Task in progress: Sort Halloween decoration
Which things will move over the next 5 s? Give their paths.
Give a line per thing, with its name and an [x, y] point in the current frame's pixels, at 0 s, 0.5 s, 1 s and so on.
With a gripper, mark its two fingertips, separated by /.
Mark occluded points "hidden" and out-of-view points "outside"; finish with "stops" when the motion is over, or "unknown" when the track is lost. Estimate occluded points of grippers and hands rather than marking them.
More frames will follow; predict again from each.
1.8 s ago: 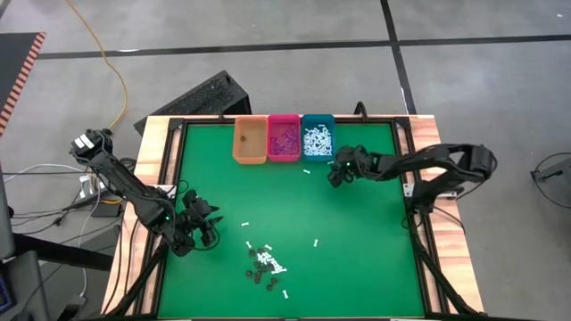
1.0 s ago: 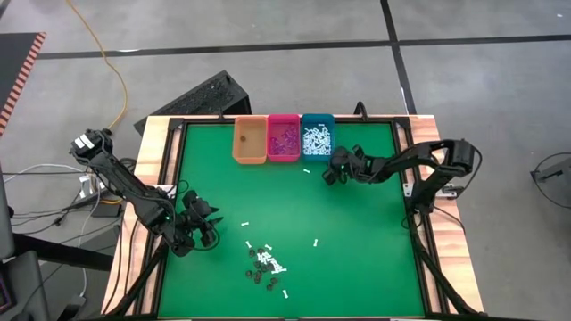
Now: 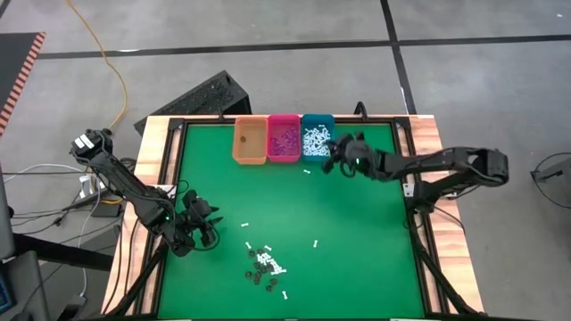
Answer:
small white bone: [307, 171] [307, 171] [307, 171] [307, 171] [304, 172] [301, 173] [304, 163] [318, 139] stops
robot's right gripper: [325, 142]/[326, 141] [315, 143]/[321, 138] [299, 174]/[303, 168] [301, 171]/[305, 165] [306, 172]/[310, 167] [307, 176]/[308, 176] [305, 160]/[305, 160] [320, 139]/[324, 135] [307, 192]/[309, 185] [316, 239]/[315, 229] [316, 252]/[314, 243]

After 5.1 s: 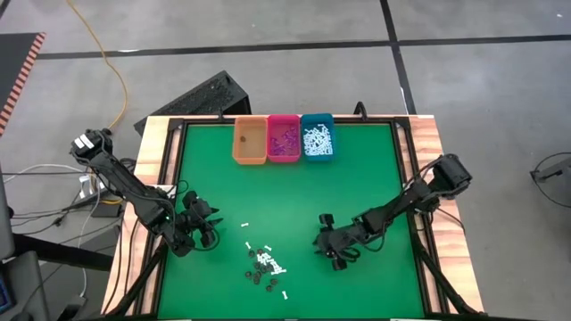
small white bone: [316, 244] [365, 276] hidden hidden hidden [363, 276] [344, 263] [318, 219] hidden hidden hidden
robot's right gripper: [315, 252]/[313, 243] [327, 255]/[328, 250] [375, 267]/[379, 264] [362, 278]/[365, 275] [368, 275]/[372, 272] [364, 279]/[364, 279] [351, 259]/[351, 259] [318, 202]/[318, 202] [291, 176]/[291, 176] [280, 172]/[281, 172] [284, 176]/[284, 175]

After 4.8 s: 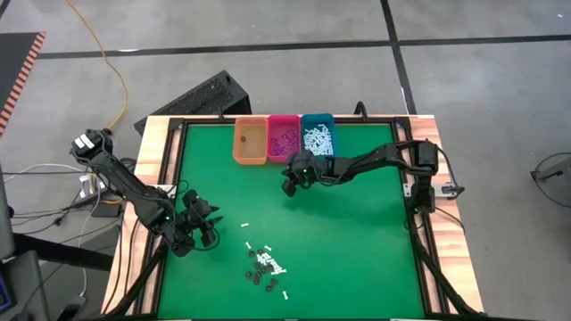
robot's left gripper: [220, 209]/[224, 217] [220, 209]/[224, 217] [221, 210]/[224, 218] [224, 214]/[227, 222] [224, 211]/[226, 220] [222, 208]/[223, 217] [222, 210]/[223, 219] [217, 208]/[217, 217] [214, 199]/[214, 207] [213, 193]/[215, 201] [214, 198]/[214, 206]
robot's right gripper: [283, 172]/[283, 172] [283, 180]/[284, 179] [301, 178]/[302, 174] [314, 177]/[315, 174] [311, 176]/[312, 173] [312, 183]/[313, 180] [311, 185]/[314, 178] [312, 183]/[314, 176] [312, 182]/[315, 176] [312, 180]/[315, 175] [311, 190]/[314, 184]

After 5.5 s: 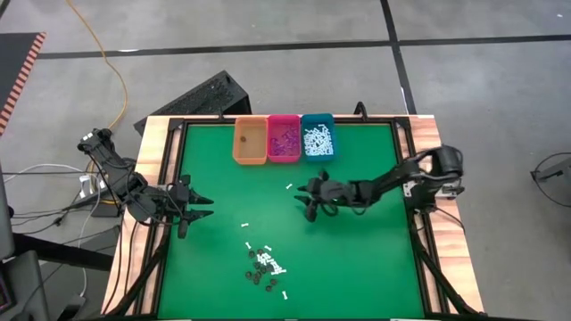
small white bone: [289, 186] [289, 186] [289, 185] [282, 180] [280, 188] [279, 189] [279, 189] [279, 189] [279, 189] [267, 186] [260, 185]
robot's right gripper: [295, 195]/[298, 187] [284, 188]/[289, 177] [289, 190]/[292, 184] [285, 186]/[285, 186] [279, 178]/[279, 178] [285, 180]/[289, 173] [277, 189]/[285, 179] [279, 190]/[285, 183] [280, 190]/[281, 189] [280, 161]/[280, 160] [265, 186]/[267, 178]

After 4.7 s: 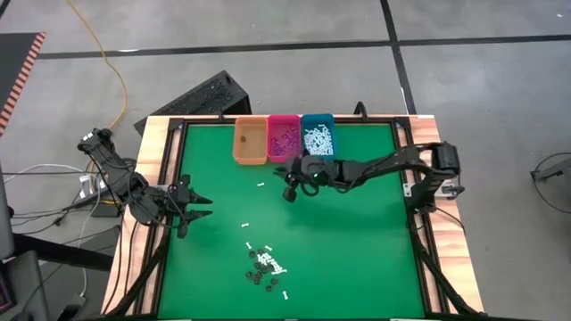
small white bone: [260, 185] [260, 185] [260, 184] [205, 173] [202, 169] [216, 168] [229, 167] [232, 167] hidden hidden [233, 167]
robot's right gripper: [275, 171]/[276, 168] [258, 186]/[261, 176] [259, 187]/[262, 179] [262, 187]/[262, 186] [258, 186]/[258, 186] [252, 184]/[252, 181] [251, 176]/[251, 171] [232, 165]/[232, 160] [228, 159]/[228, 159] stops

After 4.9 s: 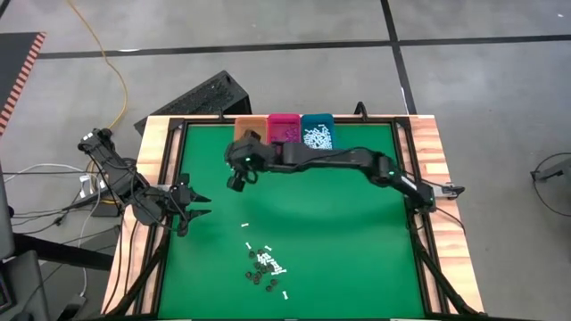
small white bone: [233, 167] [233, 167] [233, 167] [233, 167] [233, 167] [233, 167] [233, 167] [233, 167] [233, 167] [233, 167] [242, 186]
robot's left gripper: [211, 202]/[211, 210] [211, 200]/[212, 209] [210, 182]/[213, 189] [208, 194]/[206, 204] [202, 176]/[201, 185] [200, 163]/[200, 164] [212, 168]/[212, 168] [227, 170]/[227, 170] [223, 162]/[223, 162] [229, 164]/[229, 164] [240, 175]/[240, 175]
robot's right gripper: [226, 161]/[226, 161] [268, 153]/[268, 153] [311, 172]/[312, 171] [330, 162]/[331, 162] [348, 152]/[348, 151] [342, 162]/[342, 162] [333, 167]/[333, 166] [329, 176]/[329, 176] [330, 184]/[330, 183] stops

